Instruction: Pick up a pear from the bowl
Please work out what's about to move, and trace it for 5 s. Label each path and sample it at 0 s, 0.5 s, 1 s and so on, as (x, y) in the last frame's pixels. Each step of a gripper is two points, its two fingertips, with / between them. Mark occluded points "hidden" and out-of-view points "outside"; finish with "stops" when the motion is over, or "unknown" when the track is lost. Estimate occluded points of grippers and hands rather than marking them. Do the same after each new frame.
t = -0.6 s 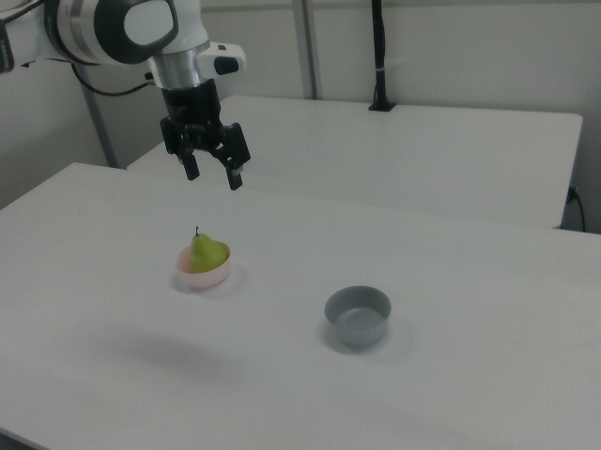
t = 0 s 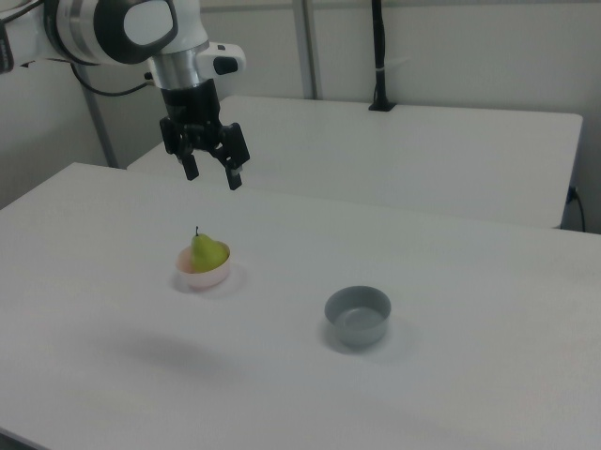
green pear: (208, 254) (208, 254) (208, 254) (208, 254) (208, 254) (208, 254) (207, 254) (206, 254) (205, 249) (203, 227) (218, 221)
gripper: (236, 188)/(197, 179) (217, 187)/(177, 180) (206, 208)/(169, 202) (217, 229)/(182, 223) (214, 250)/(180, 245) (216, 257)/(183, 252) (220, 259)/(188, 254) (219, 261)/(191, 256) (218, 259)/(191, 255) (206, 228)/(178, 224) (229, 224)/(200, 218)

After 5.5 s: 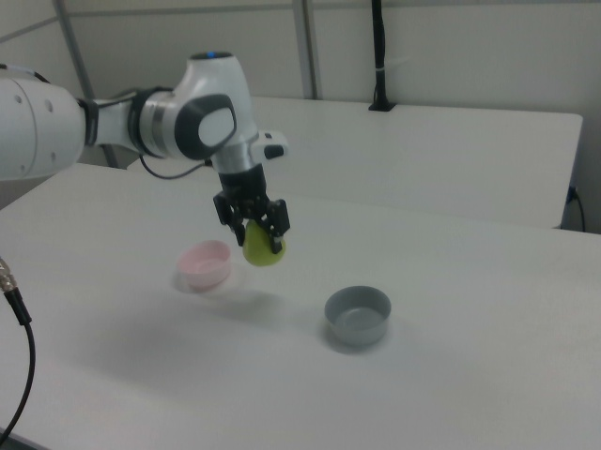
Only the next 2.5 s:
green pear: (263, 244) (278, 272) (279, 283) stops
gripper: (276, 250)/(245, 244) (294, 282)/(265, 276) (295, 285)/(262, 279) (297, 277)/(261, 270) (273, 219)/(237, 211) (227, 188)/(189, 182)

